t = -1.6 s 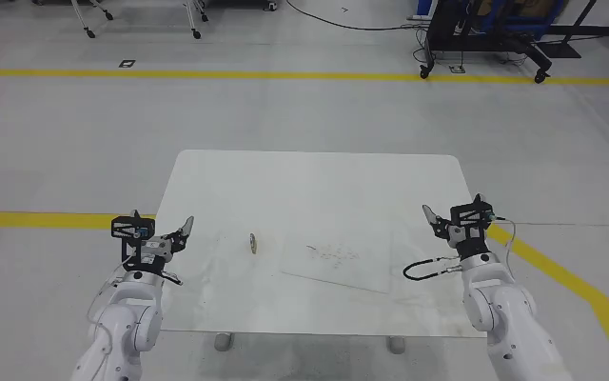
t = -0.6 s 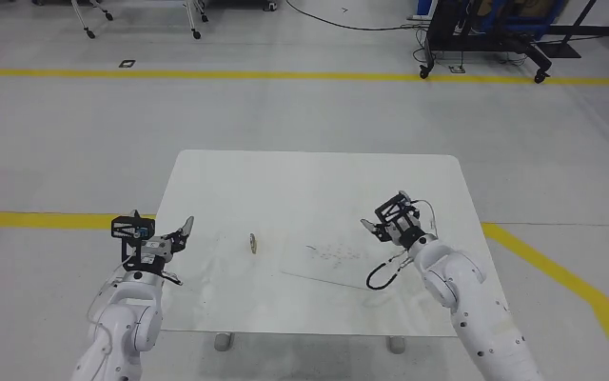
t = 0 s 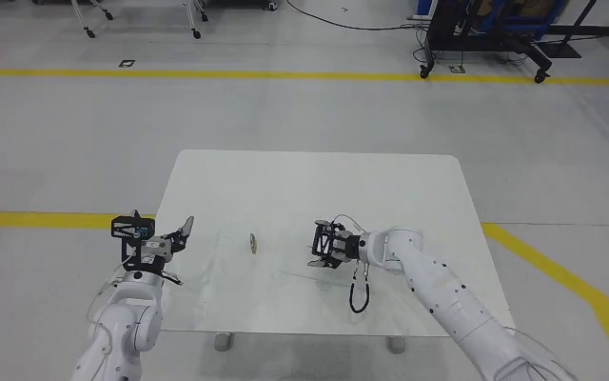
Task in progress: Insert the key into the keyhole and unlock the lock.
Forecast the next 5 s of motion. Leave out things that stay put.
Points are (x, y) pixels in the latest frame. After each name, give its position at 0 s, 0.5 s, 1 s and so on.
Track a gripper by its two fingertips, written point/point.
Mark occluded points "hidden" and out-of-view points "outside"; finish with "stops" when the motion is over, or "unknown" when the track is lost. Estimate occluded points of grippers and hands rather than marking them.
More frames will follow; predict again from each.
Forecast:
small silver key: (311, 248) hidden hidden hidden (308, 229) (307, 227) (311, 208) (310, 207) stops
robot's left gripper: (135, 212)/(197, 219) (135, 212)/(197, 219) (135, 212)/(197, 219) (135, 212)/(197, 219) (135, 212)/(197, 219) (160, 210)/(212, 220) (261, 203)/(262, 219) (285, 197)/(275, 211) (299, 204)/(296, 220) (304, 208)/(304, 213) (305, 210)/(305, 211)
robot's right gripper: (310, 268)/(319, 221) (304, 251)/(306, 239) (302, 241)/(302, 240) (301, 239)/(301, 239) (307, 225)/(307, 224) (308, 222)/(308, 222) (316, 198)/(316, 197) (317, 196)/(317, 195) (311, 192)/(311, 192) stops

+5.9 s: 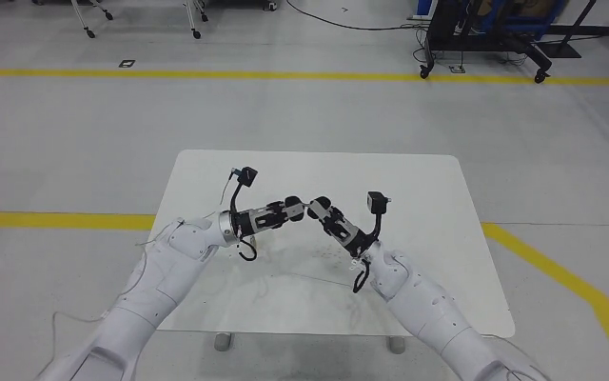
small silver key: (306, 205) (304, 205) (304, 204) (307, 214) (310, 223) (316, 219) (324, 213) (329, 211) (335, 208) stops
brass padlock: (253, 244) (253, 244) (253, 244) (253, 244) (253, 244) (253, 244) (253, 244) (253, 244) (253, 244) (257, 239) (264, 231)
robot's left gripper: (304, 206)/(304, 206) (302, 205)/(303, 208) (301, 204)/(301, 204) (301, 209)/(301, 209) (307, 221)/(307, 221) (307, 220)/(307, 221) (290, 200)/(293, 207) (215, 228)/(261, 248) (236, 240)/(266, 248) (242, 236)/(260, 240) (249, 238)/(249, 238)
robot's right gripper: (311, 201)/(311, 201) (308, 202)/(308, 201) (308, 202)/(309, 199) (307, 223)/(314, 207) (314, 230)/(316, 220) (311, 224)/(311, 224) (326, 217)/(326, 217) (340, 211)/(340, 211) stops

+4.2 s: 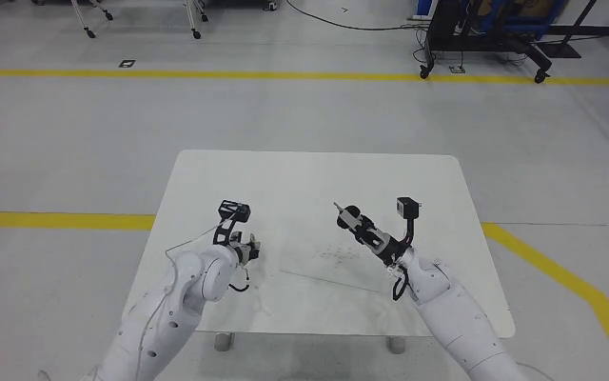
small silver key: (338, 207) (338, 207) (338, 207) (338, 207) (316, 207) (295, 208) (299, 205) (305, 207) (310, 207) (307, 200) (305, 197)
brass padlock: (253, 244) (260, 236) (266, 227) (273, 219) (278, 217) (283, 214) (287, 209) (292, 191) (295, 177) (296, 178) (298, 182)
robot's left gripper: (239, 239)/(262, 244) (246, 238)/(257, 241) (252, 234)/(253, 234) (271, 212)/(271, 212) (283, 209)/(283, 209) (290, 205)/(290, 205) (294, 202)/(294, 202) (304, 182)/(304, 182) (298, 167)/(298, 167) (299, 170)/(299, 170) (300, 175)/(300, 174)
robot's right gripper: (340, 211)/(340, 211) (340, 211)/(340, 211) (340, 211)/(340, 211) (340, 211)/(340, 211) (312, 205)/(312, 205) (294, 210)/(294, 210) (299, 207)/(299, 207) (317, 210)/(317, 210) (314, 208)/(314, 208) (306, 204)/(306, 204) (306, 198)/(306, 198)

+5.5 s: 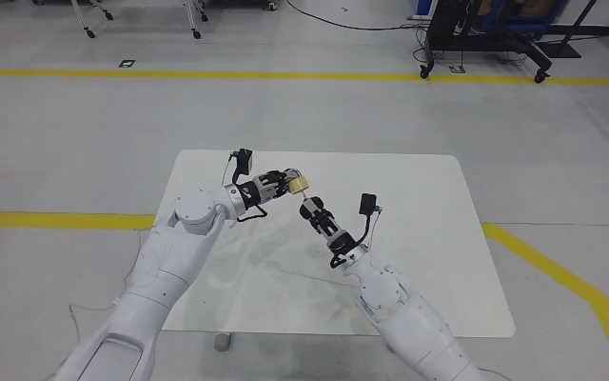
small silver key: (304, 196) (304, 200) (308, 208) (313, 213) (310, 215) (310, 215) (313, 212) (307, 206) (303, 198) hidden (304, 195)
brass padlock: (297, 182) (299, 182) (302, 187) (304, 195) (305, 197) (305, 199) (308, 202) (304, 194) (298, 192) (301, 194) (301, 187)
robot's left gripper: (300, 174)/(300, 173) (303, 176)/(303, 175) (304, 179)/(304, 179) (308, 186)/(308, 186) (309, 188)/(309, 188) (311, 192)/(311, 192) (313, 197)/(314, 197) (308, 186)/(308, 186) (305, 187)/(305, 186) (310, 190)/(310, 189) (307, 177)/(307, 177)
robot's right gripper: (305, 199)/(305, 199) (303, 199)/(303, 199) (303, 217)/(303, 217) (307, 221)/(307, 221) (308, 216)/(308, 216) (306, 218)/(307, 218) (311, 213)/(311, 213) (315, 207)/(320, 213) (327, 214)/(319, 209) (305, 194)/(305, 194) (309, 213)/(305, 216)

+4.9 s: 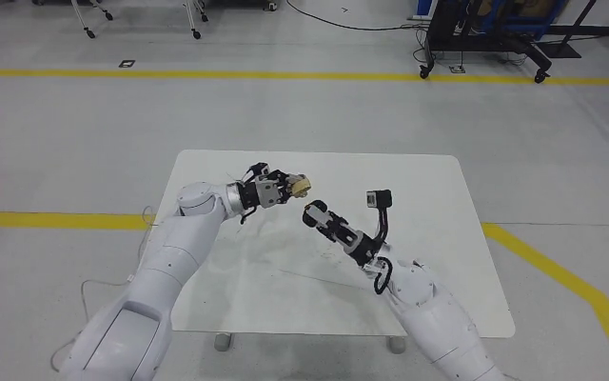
small silver key: (304, 192) (305, 205) (304, 209) (305, 207) (310, 202) (314, 202) (311, 213) (308, 223) (310, 238) (321, 260) (318, 262)
brass padlock: (300, 186) (304, 194) (304, 199) (303, 197) (305, 194) (309, 193) (308, 201) (308, 209) (311, 224) (322, 250) (318, 250)
robot's left gripper: (307, 179)/(307, 179) (312, 187)/(312, 187) (313, 193)/(313, 193) (314, 194)/(314, 194) (313, 189)/(313, 188) (312, 185)/(312, 185) (307, 182)/(307, 181) (310, 185)/(310, 185) (316, 224)/(316, 224) (317, 245)/(325, 243) (302, 224)/(331, 215)
robot's right gripper: (309, 207)/(306, 207) (308, 215)/(298, 227) (305, 210)/(298, 218) (303, 209)/(303, 209) (311, 201)/(310, 202) (316, 198)/(316, 199) (313, 204)/(306, 211) (358, 192)/(317, 222) (407, 194)/(364, 207) stops

